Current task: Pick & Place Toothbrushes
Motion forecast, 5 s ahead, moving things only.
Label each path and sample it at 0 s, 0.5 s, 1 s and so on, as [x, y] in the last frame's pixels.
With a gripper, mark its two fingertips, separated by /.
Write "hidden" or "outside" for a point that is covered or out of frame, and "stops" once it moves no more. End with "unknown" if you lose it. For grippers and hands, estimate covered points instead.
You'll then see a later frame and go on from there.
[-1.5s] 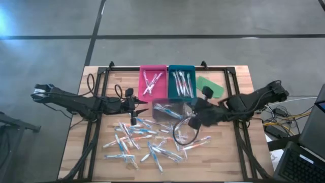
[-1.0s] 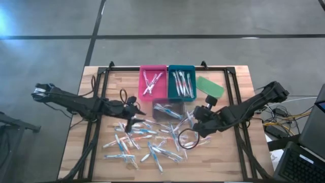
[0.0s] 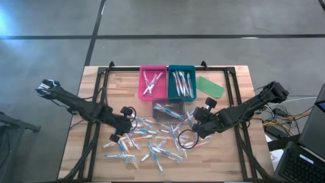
wrapped pink toothbrush: [132, 136] [131, 136] [131, 136] [130, 136] [131, 134] [138, 126] [151, 98] [155, 64] [155, 52] [156, 64] [155, 74]
robot's left gripper: [132, 127]/[130, 132] [132, 130]/[129, 134] [131, 131]/[128, 135] [130, 132]/[130, 134] [131, 132]/[131, 133] [144, 119]/[143, 120] [152, 95]/[152, 96] [152, 65]/[153, 66] [154, 56]/[155, 57] [157, 71]/[158, 71] [154, 76]/[154, 76]

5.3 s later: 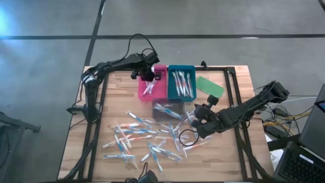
robot's left gripper: [150, 81]/[151, 81] [149, 83]/[150, 84] [150, 84]/[150, 84] [150, 84]/[153, 84] [152, 84]/[155, 84] [148, 81]/[152, 81] [139, 71]/[143, 72] [139, 81]/[141, 84] [137, 99]/[138, 103] [123, 116]/[123, 119] [133, 120]/[132, 123]

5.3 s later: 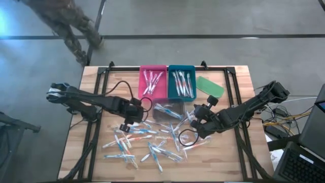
wrapped blue toothbrush: [139, 119] [139, 119] [139, 119] [139, 119] [139, 119] [139, 118] [137, 113] [150, 112] [153, 110] [150, 112] [154, 116]
robot's left gripper: [137, 117]/[136, 120] [137, 116]/[136, 118] [135, 116]/[134, 118] [135, 116]/[134, 118] [134, 117]/[133, 119] [134, 117]/[133, 118] [130, 111]/[130, 112] [148, 111]/[147, 112] [154, 108]/[154, 109] [153, 110]/[153, 111] [156, 113]/[156, 114]
robot's right gripper: [194, 105]/[194, 105] [194, 105]/[194, 105] [194, 105]/[194, 105] [195, 105]/[195, 105] [195, 105]/[195, 105] [195, 105]/[195, 105] [195, 105]/[195, 105] [195, 105]/[195, 105] [192, 106]/[193, 106] [189, 107]/[189, 107] [176, 119]/[176, 119]

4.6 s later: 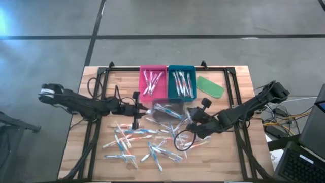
wrapped blue toothbrush: [149, 113] [155, 116] [161, 120] [166, 120] [169, 121] [172, 121] [172, 121] [172, 121] [172, 121] [172, 121] [172, 113]
robot's left gripper: [154, 112]/[153, 113] [157, 114]/[157, 115] [166, 119]/[166, 120] [170, 120]/[169, 121] [172, 121]/[171, 122] [174, 121]/[174, 122] [174, 121]/[174, 122] [174, 121]/[174, 122] [175, 117]/[173, 124] [163, 107]/[163, 115] [144, 102]/[144, 110]
robot's right gripper: [187, 108]/[187, 108] [175, 120]/[175, 120] [173, 124]/[173, 124] [173, 124]/[173, 121] [171, 123]/[172, 117] [171, 124]/[172, 118] [171, 121]/[172, 121] stops

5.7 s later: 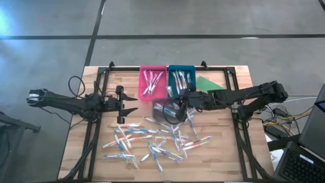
wrapped blue toothbrush: [173, 98] [169, 100] [167, 103] [167, 106] [167, 108] stops
robot's right gripper: [172, 100]/[172, 99] [167, 103]/[167, 102] [167, 106]/[167, 105] [169, 107]/[169, 107] [169, 109]/[169, 108] [170, 111]/[171, 110] [170, 111]/[170, 110] [170, 112]/[171, 110] [170, 113]/[171, 109] [169, 112]/[171, 108] [170, 108]/[170, 105]

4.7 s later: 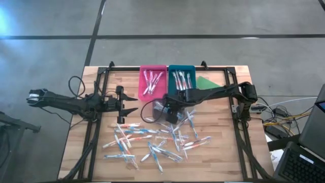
wrapped orange toothbrush: [196, 145] [196, 145] [196, 145] hidden hidden hidden [196, 145] [199, 144] [203, 143] [204, 143] [204, 145]
robot's right gripper: [168, 111]/[170, 107] [171, 108]/[172, 106] [176, 122]/[176, 122] [181, 141]/[181, 140] [185, 145]/[185, 145] [181, 142]/[182, 140] [177, 140]/[179, 135] [179, 136]/[182, 133] [180, 133]/[181, 132] [177, 134]/[177, 134] [172, 136]/[172, 136]

